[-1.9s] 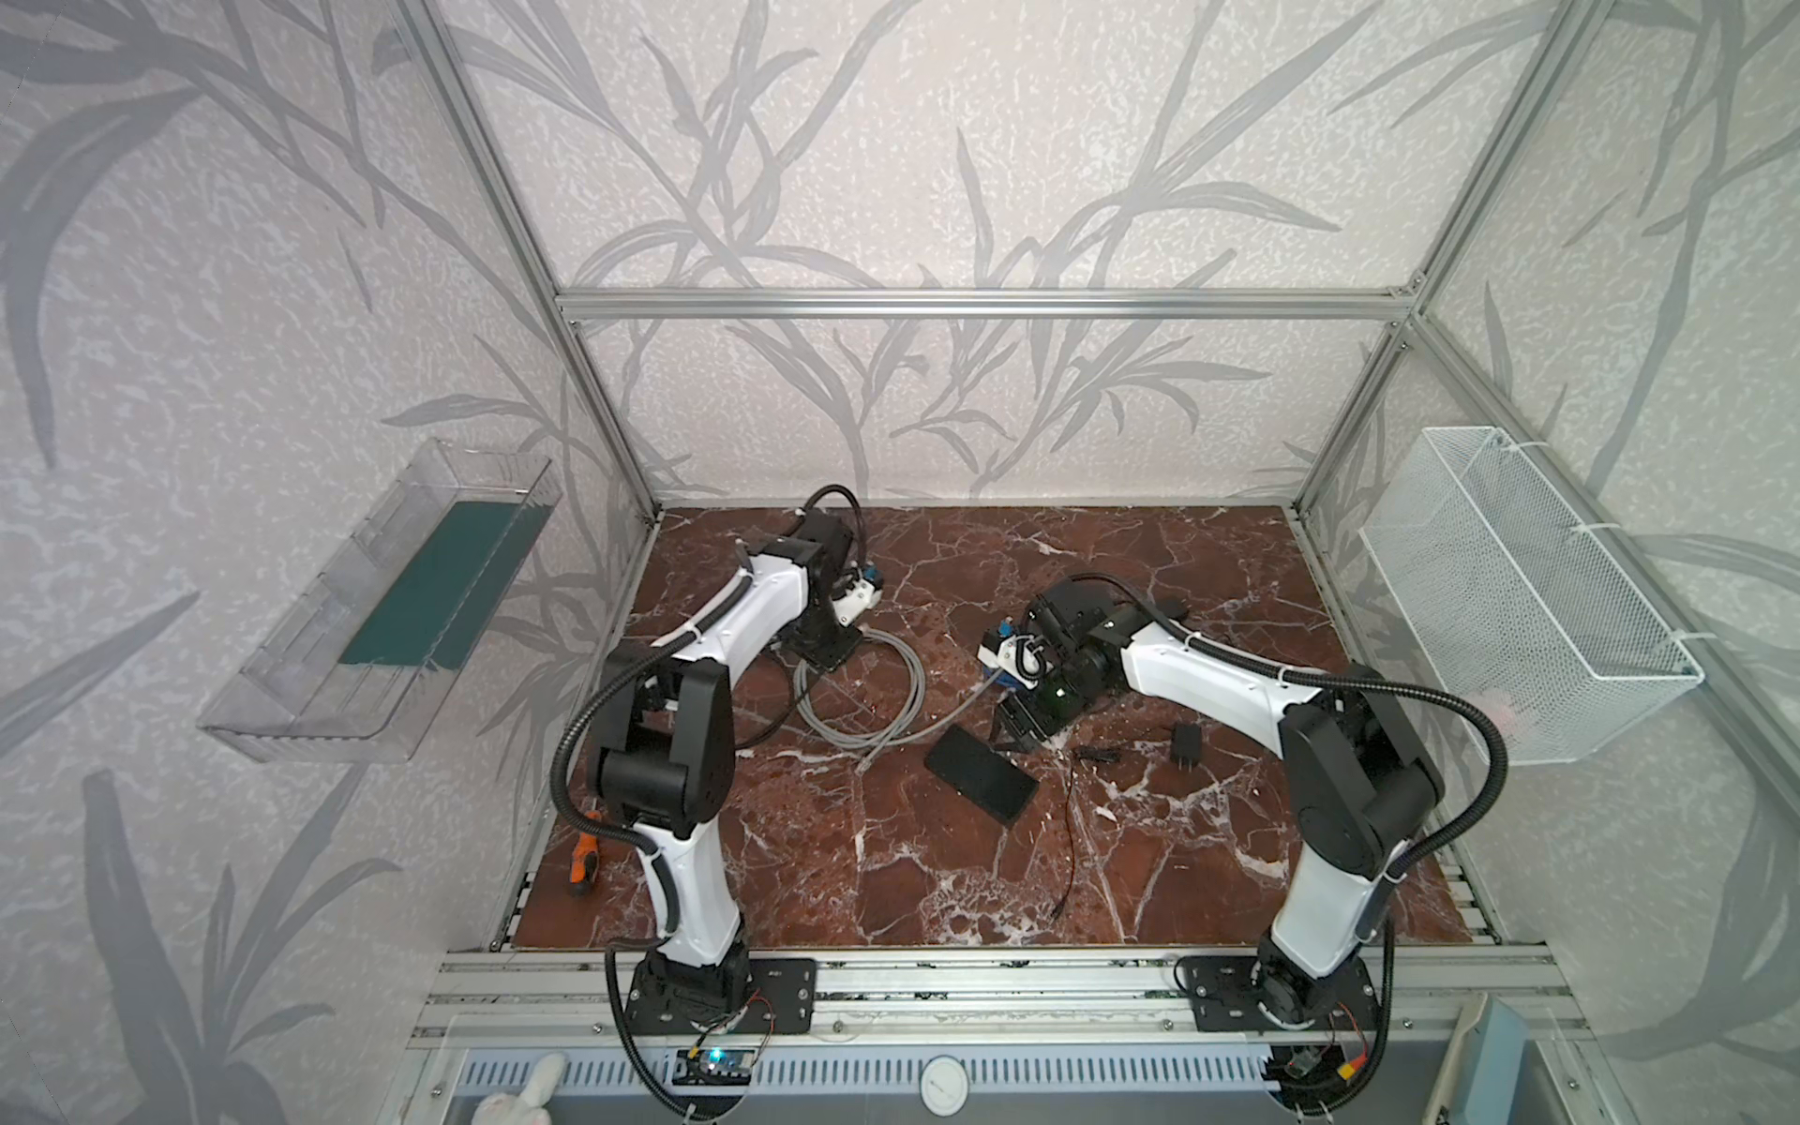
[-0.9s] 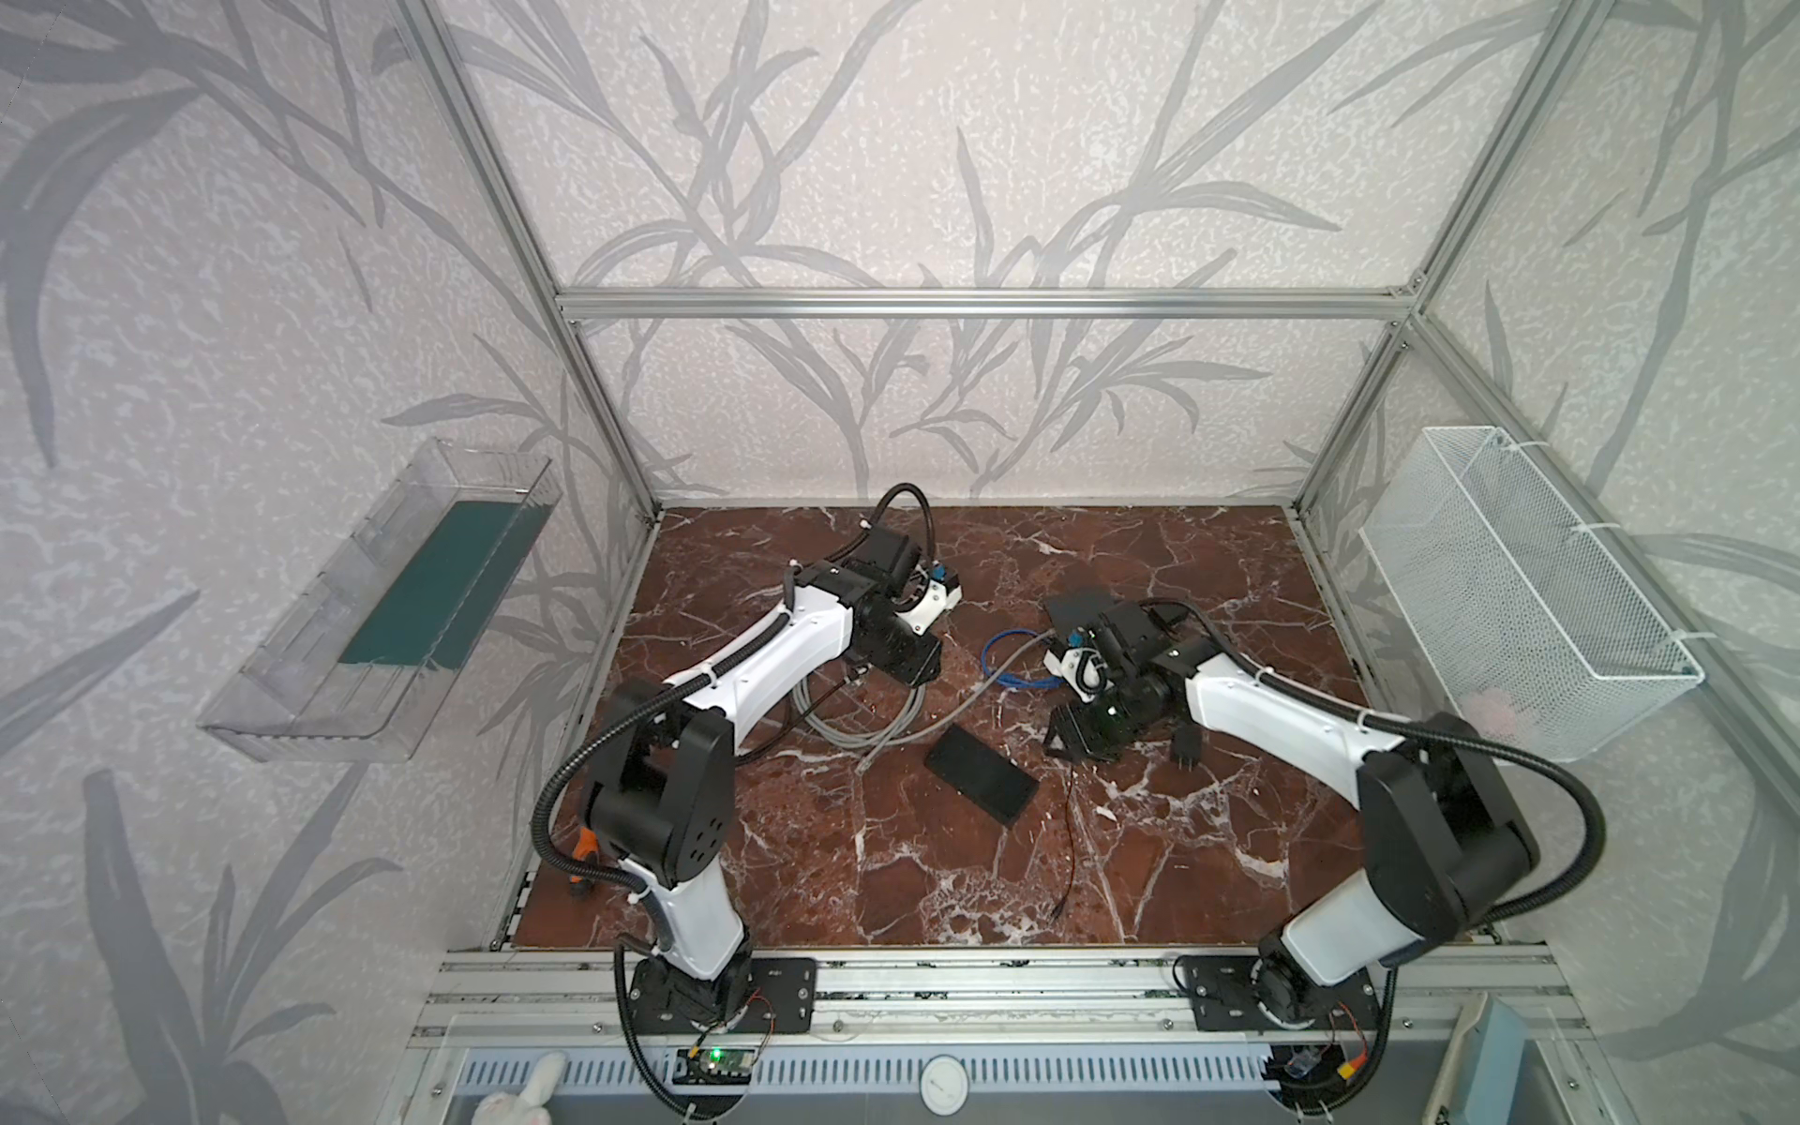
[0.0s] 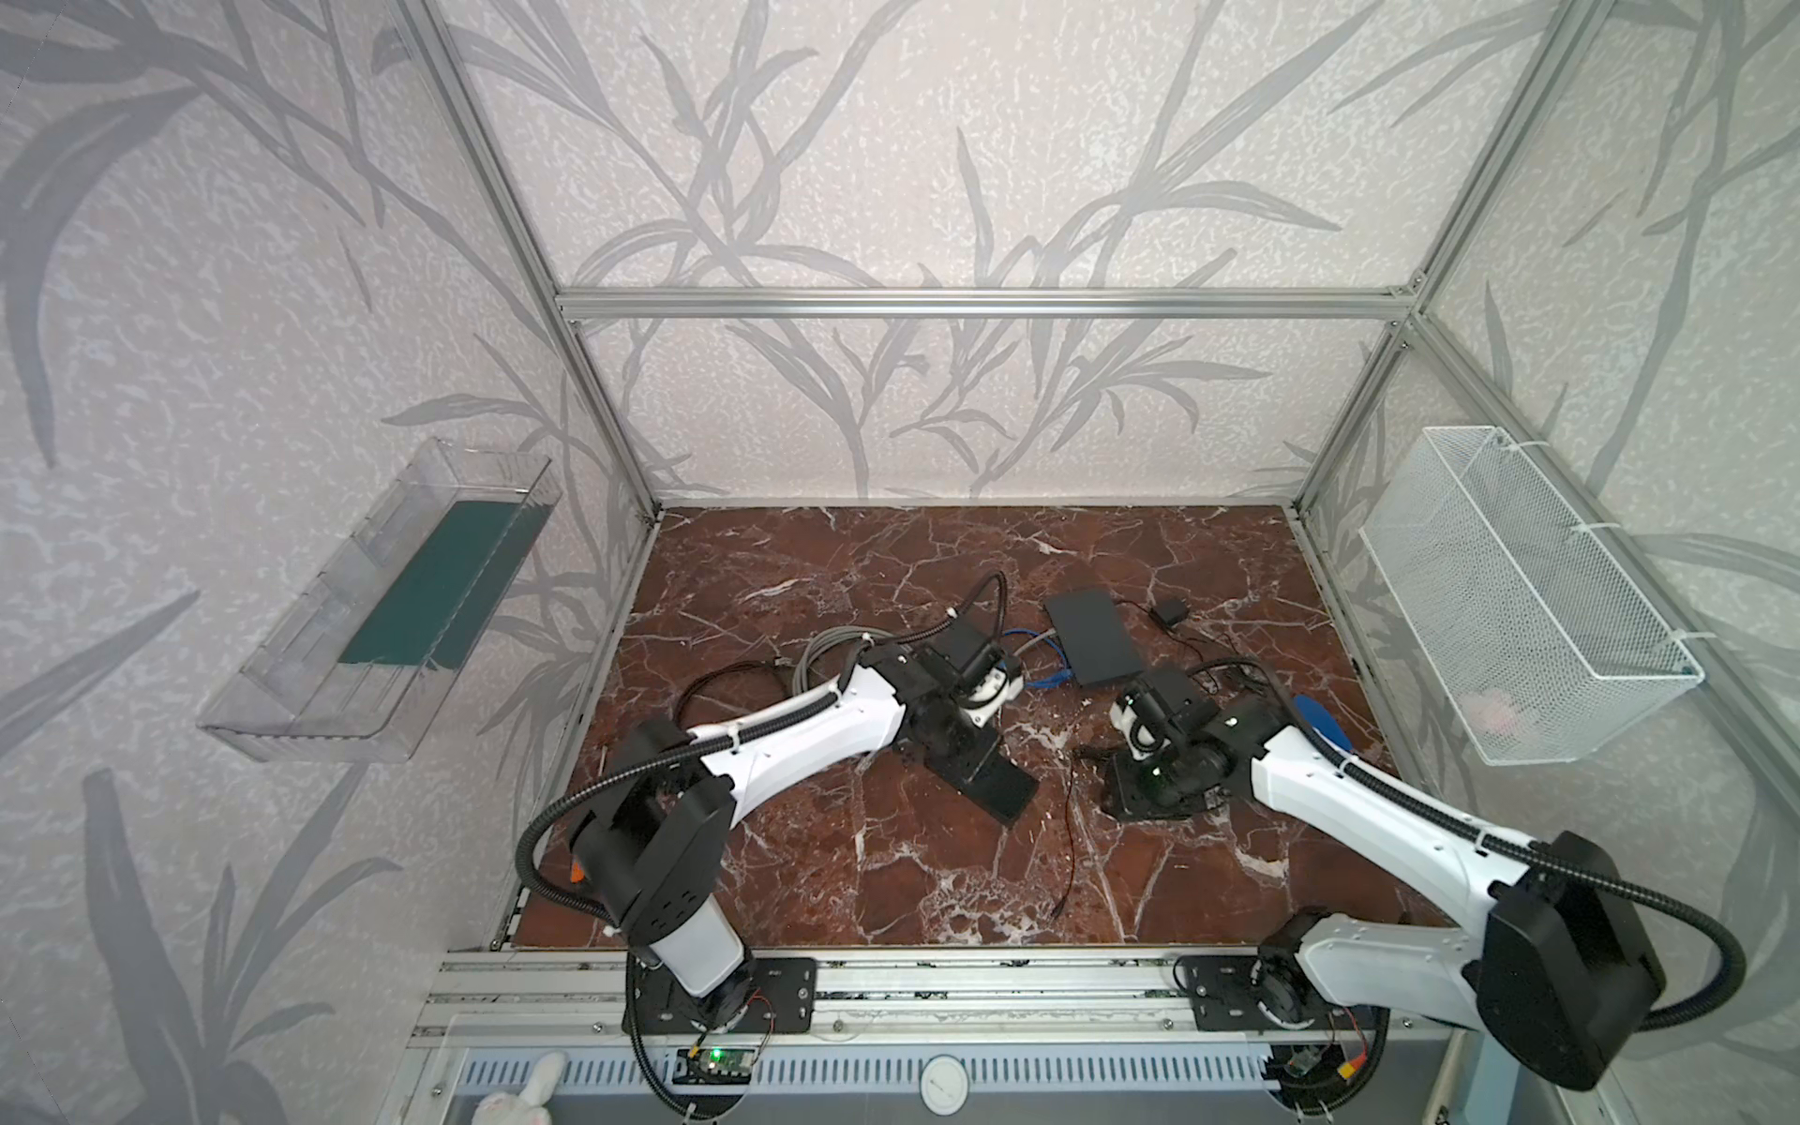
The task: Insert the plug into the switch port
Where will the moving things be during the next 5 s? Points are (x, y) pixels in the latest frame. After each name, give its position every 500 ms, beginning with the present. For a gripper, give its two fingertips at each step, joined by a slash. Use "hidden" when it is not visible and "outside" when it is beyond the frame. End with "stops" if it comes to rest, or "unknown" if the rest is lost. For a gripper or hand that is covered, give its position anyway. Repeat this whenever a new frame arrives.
thin black power cord with plug: (1072, 804) (1072, 804) (1072, 804) (1072, 804) (1072, 804) (1072, 804) (1067, 798) (1059, 781) (1050, 772) stops
robot's left gripper: (973, 755)/(994, 769) (1016, 864)/(1038, 890) (1036, 897)/(1058, 924) (1053, 898)/(1064, 911) (1045, 894)/(1059, 914) (1033, 900)/(1041, 912) (1010, 880)/(1011, 882) (982, 816)/(983, 817) (980, 801)/(981, 803) stops
robot's right gripper: (1097, 803)/(1126, 803) (1153, 759)/(1185, 769) (1170, 761)/(1200, 773) (1169, 762)/(1197, 773) (1167, 756)/(1193, 766) (1167, 757)/(1190, 765) (1131, 747)/(1155, 751) (1066, 796)/(1092, 772) (1023, 814)/(1050, 763) (1012, 789)/(1026, 749) (999, 787)/(1011, 750)

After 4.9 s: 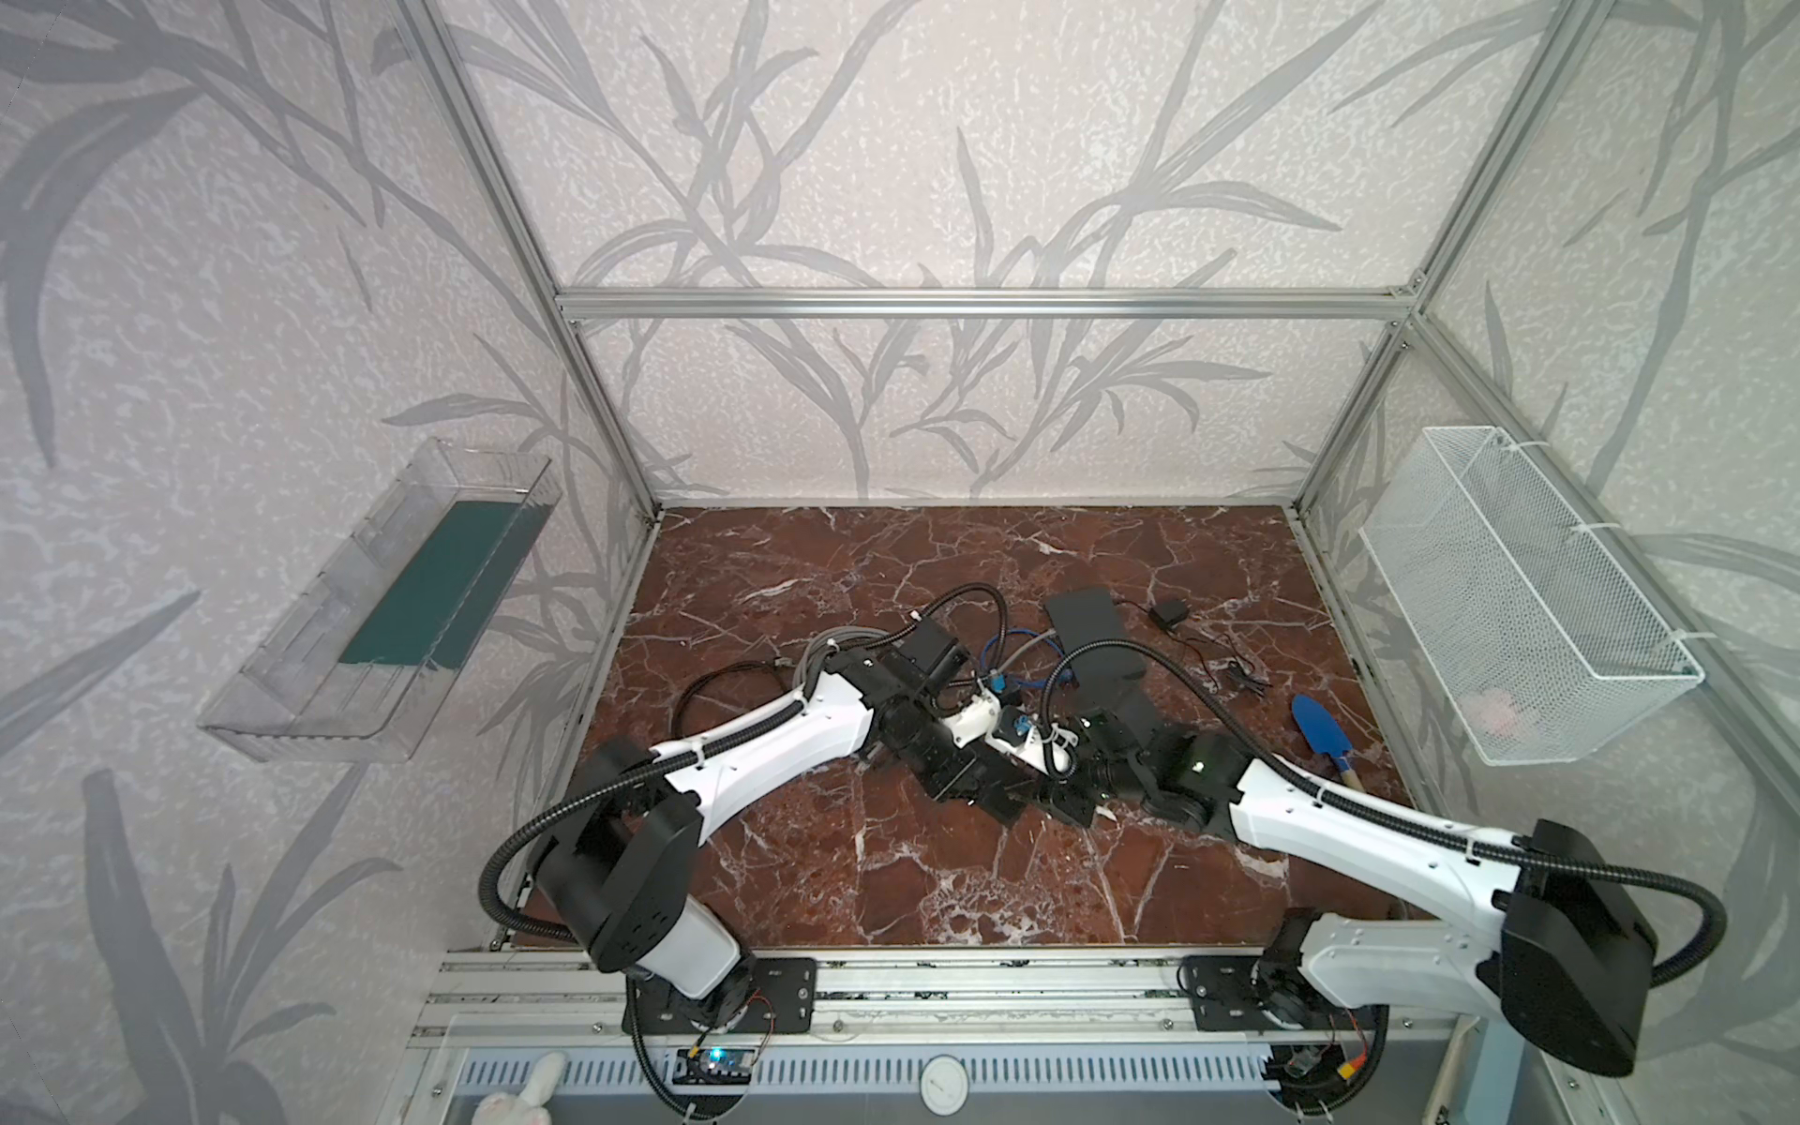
thin black power cord with plug: (1046, 768) (1043, 765) (1043, 765) (1042, 764) (1035, 763) (1018, 765) (1007, 757) (1004, 757) (1009, 756) (1020, 754) (1027, 754)
robot's left gripper: (985, 793)/(986, 795) (981, 795)/(982, 796) (975, 792)/(976, 793) (974, 786)/(978, 789) (937, 743)/(954, 751) (877, 769)/(907, 762) (843, 736)/(874, 725) (833, 735)/(864, 724) (868, 744)/(888, 735) (905, 742)/(918, 728) (931, 740)/(939, 731)
robot's right gripper: (1004, 790)/(1016, 751) (988, 788)/(996, 760) (982, 781)/(986, 766) (993, 774)/(995, 768) (995, 793)/(1007, 759) (981, 805)/(989, 763) (942, 815)/(942, 779) (942, 824)/(941, 803) (936, 800)/(937, 795) (945, 753)/(946, 749) (935, 747)/(937, 742)

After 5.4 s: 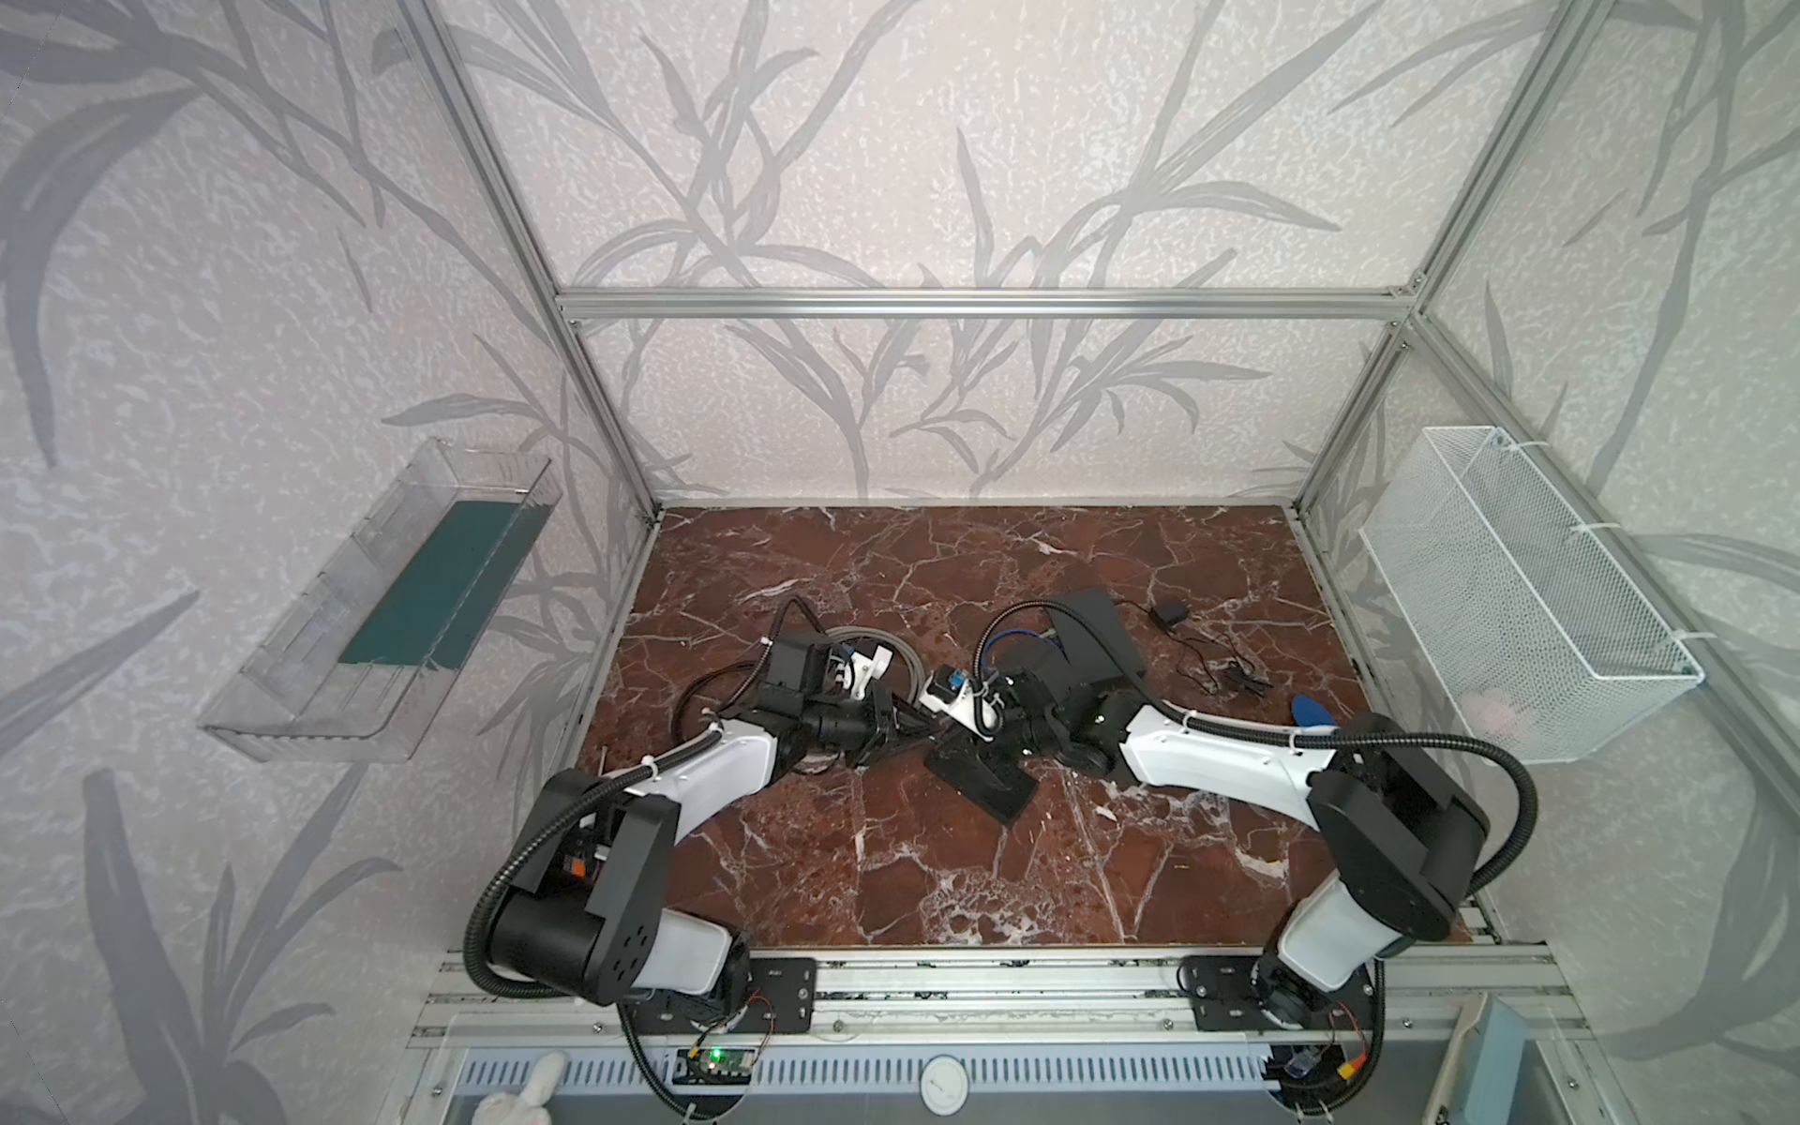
thin black power cord with plug: (1027, 754) (1027, 754) (1029, 754) (1031, 754) (1032, 754) (1064, 768) (1088, 783) stops
robot's right gripper: (935, 748)/(937, 743) (932, 741)/(934, 737) (947, 760)/(959, 734) (941, 752)/(949, 736) (944, 746)/(946, 741) (985, 763)/(986, 761) (1053, 812)/(1055, 811) (1042, 826)/(1043, 824) stops

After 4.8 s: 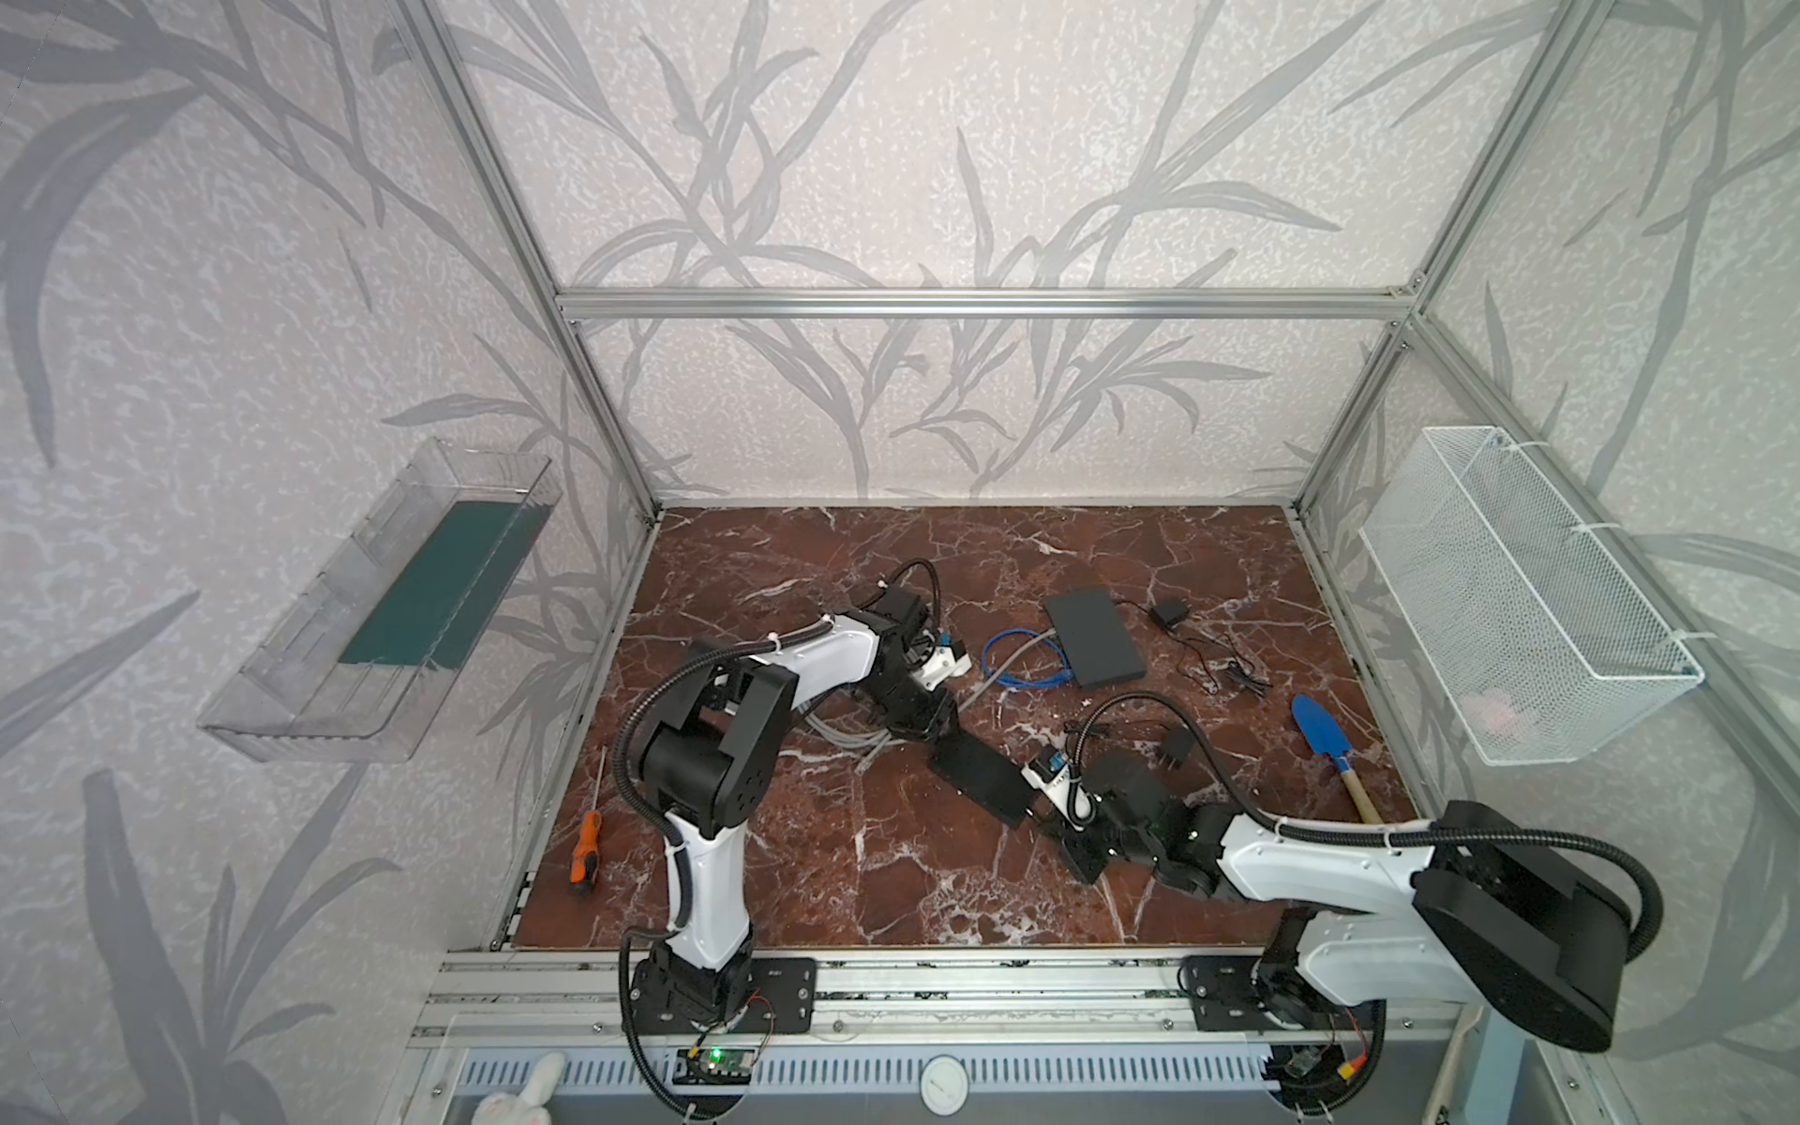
robot's left gripper: (948, 745)/(964, 748) (950, 745)/(965, 749) (952, 741)/(967, 746) (952, 738)/(966, 744) (951, 737)/(965, 743) (952, 739)/(966, 744) (949, 729)/(969, 733) (818, 637)/(839, 641) (837, 693)/(852, 702) (838, 676)/(855, 686) (826, 659)/(846, 668)
robot's right gripper: (1037, 823)/(1038, 821) (1036, 823)/(1037, 821) (1032, 818)/(1034, 817) (1029, 815)/(1030, 813) (1027, 806)/(1029, 804) (1024, 798)/(1029, 794) (1036, 772)/(1071, 744) (1003, 741)/(1037, 716) stops

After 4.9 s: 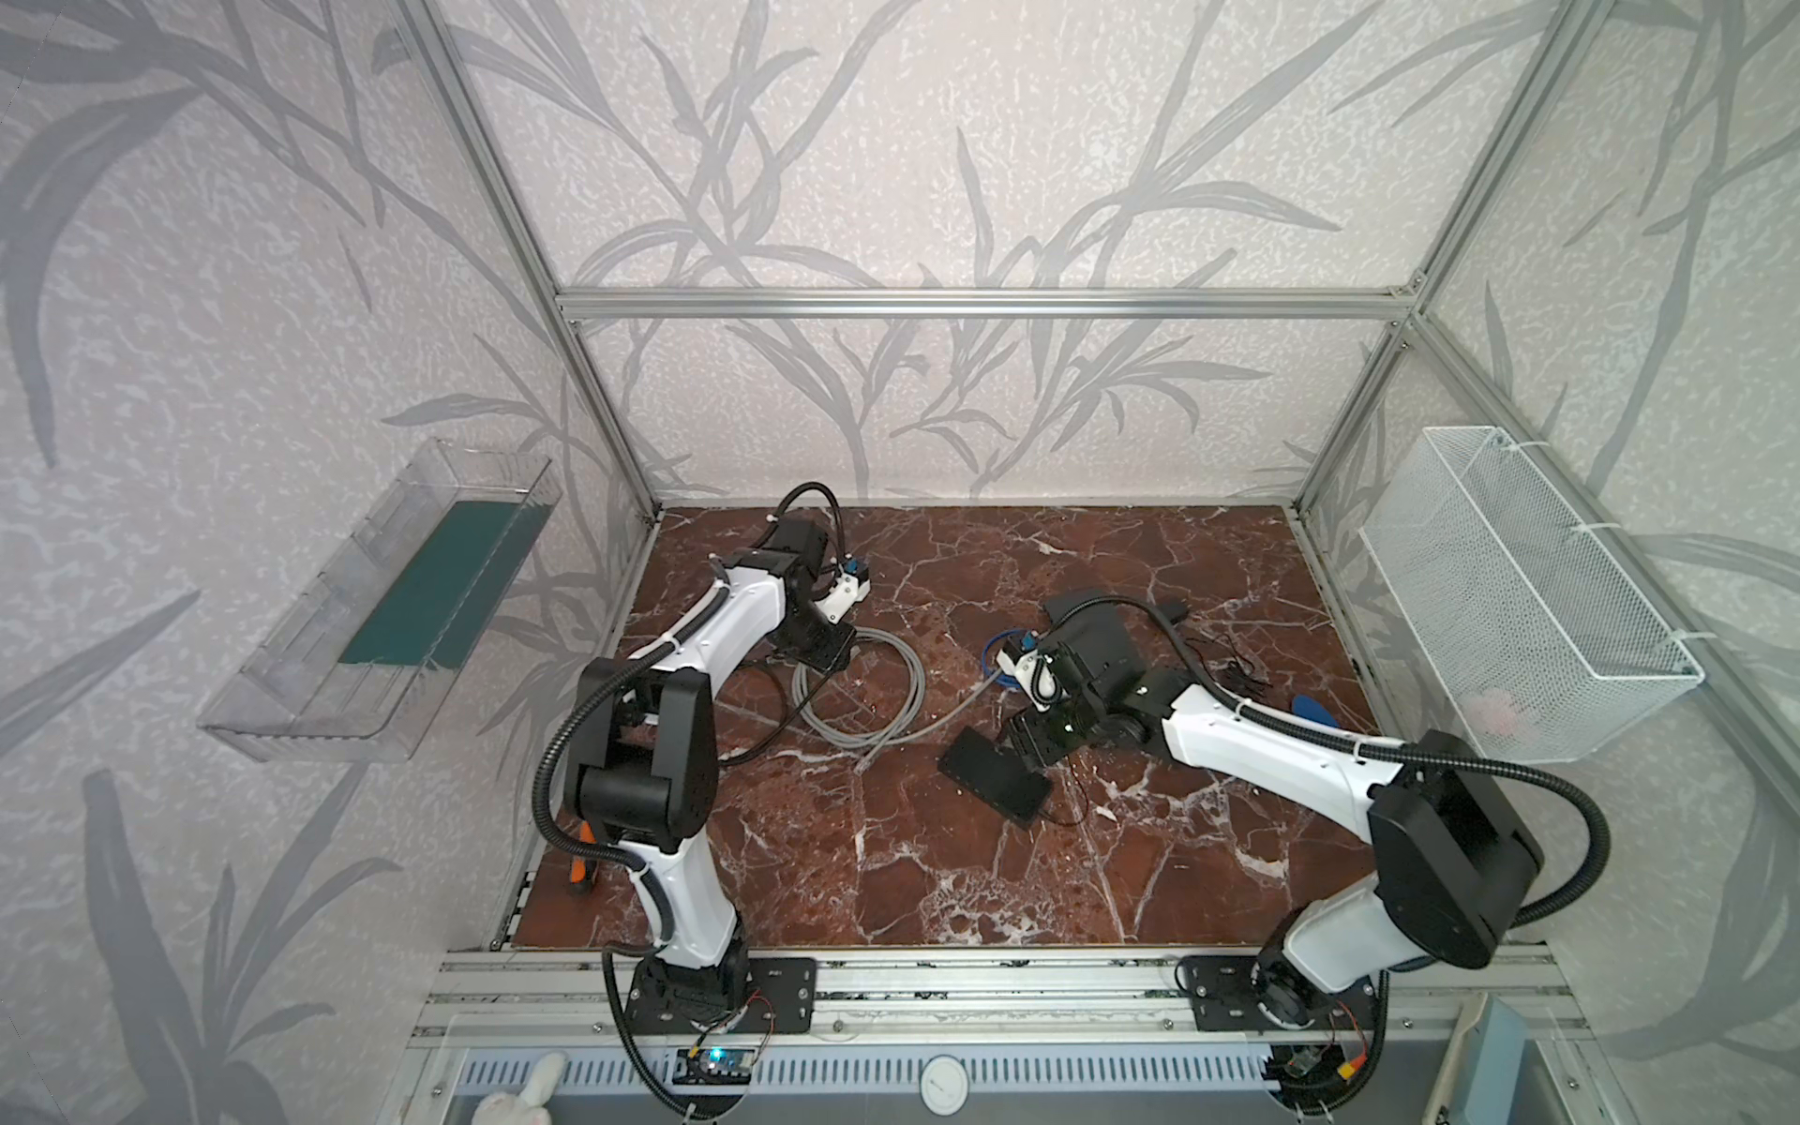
coiled black ethernet cable: (748, 712) (748, 712) (748, 712) (748, 712) (751, 737) (804, 793) (811, 800) stops
robot's left gripper: (828, 655)/(847, 665) (830, 675)/(847, 683) (833, 671)/(847, 676) (841, 669)/(849, 672) (852, 667)/(857, 668) (917, 720)/(921, 723) (928, 726)/(932, 730) (933, 726)/(936, 729) (931, 722)/(943, 735) (914, 722)/(933, 736) (904, 741)/(923, 751)
robot's right gripper: (994, 740)/(1026, 721) (992, 741)/(1024, 723) (993, 742)/(1025, 724) (991, 739)/(1022, 721) (976, 720)/(1007, 705) (977, 683)/(1002, 691) (944, 695)/(955, 706) (936, 695)/(943, 703) (948, 711)/(950, 715) (959, 704)/(965, 712) (966, 711)/(974, 719)

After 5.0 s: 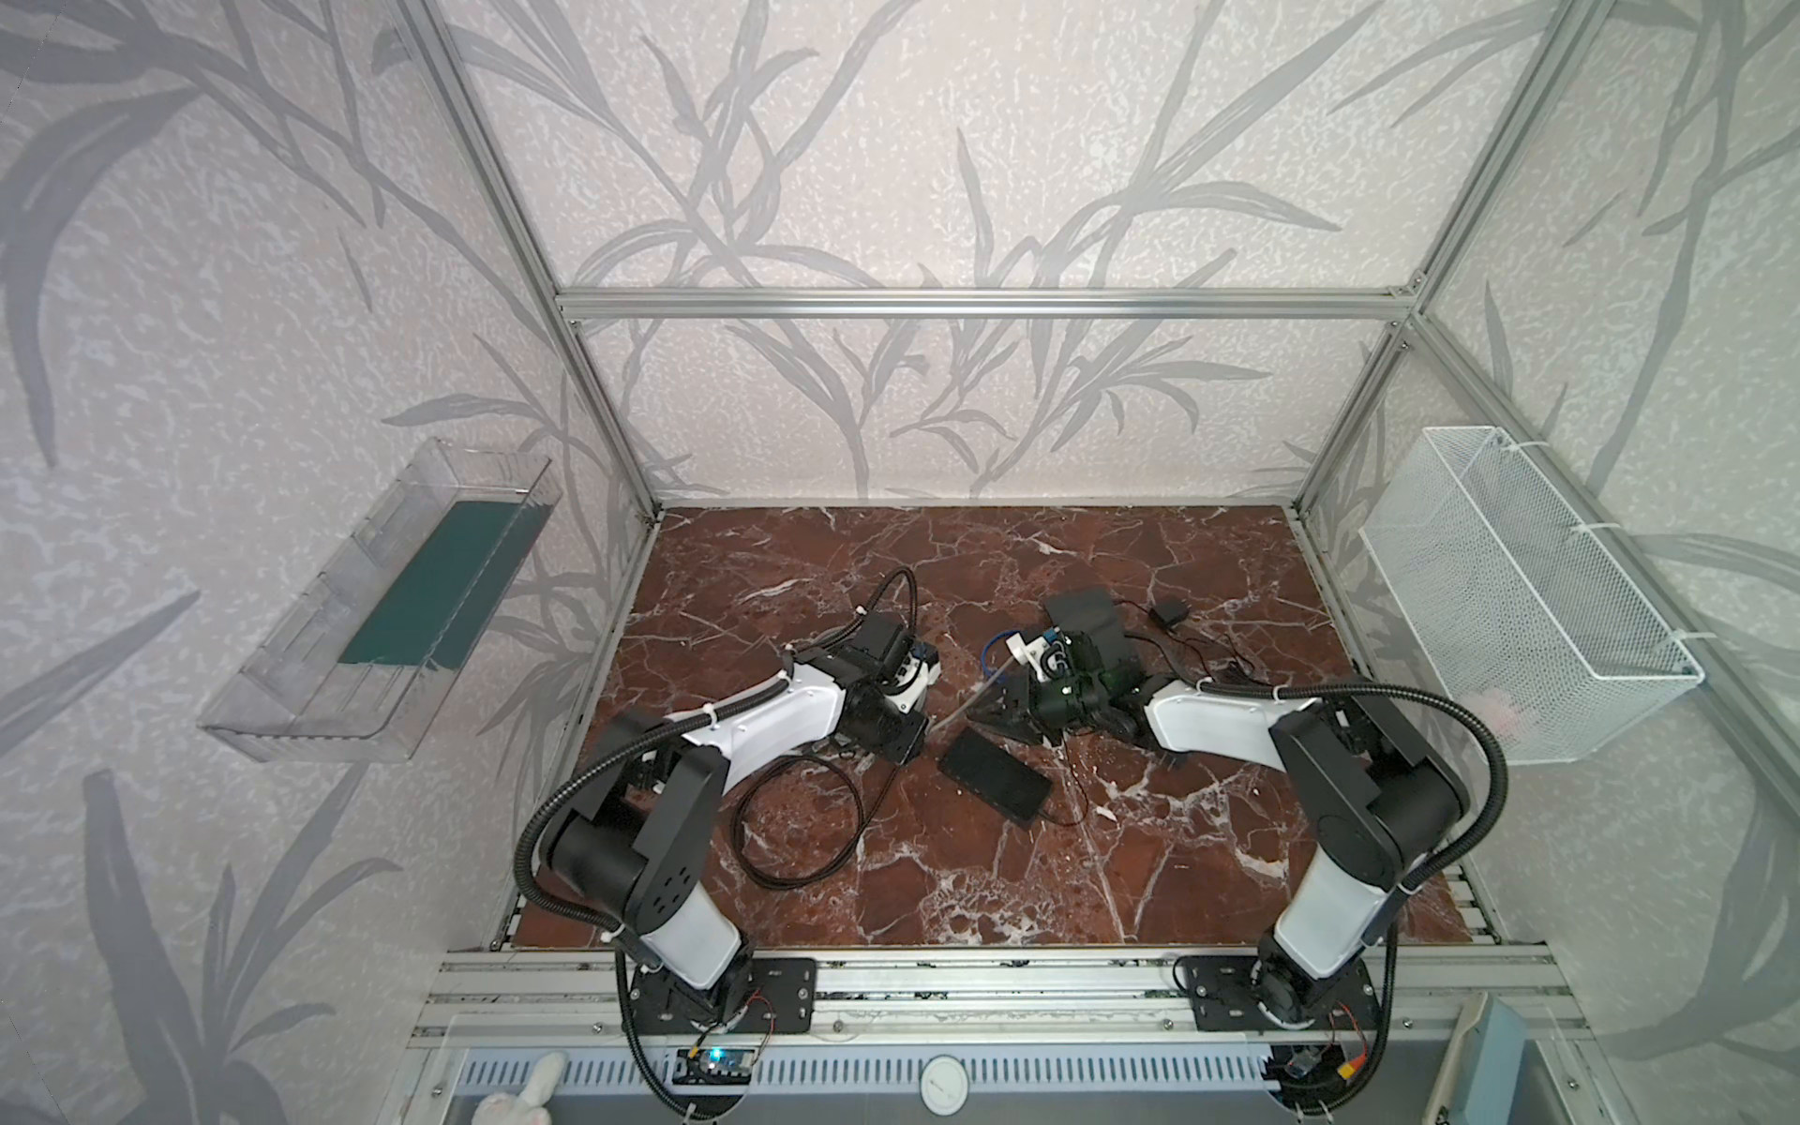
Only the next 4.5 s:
robot's left gripper: (904, 741)/(923, 751) (911, 741)/(922, 745) (921, 747)/(926, 750) (931, 790)/(934, 794) (931, 796)/(935, 799) (945, 790)/(948, 793) stops
robot's right gripper: (966, 711)/(974, 719) (971, 706)/(979, 713) (982, 717)/(994, 725) (996, 732)/(1019, 730) (989, 739)/(1014, 736) (979, 738)/(1002, 735) stops

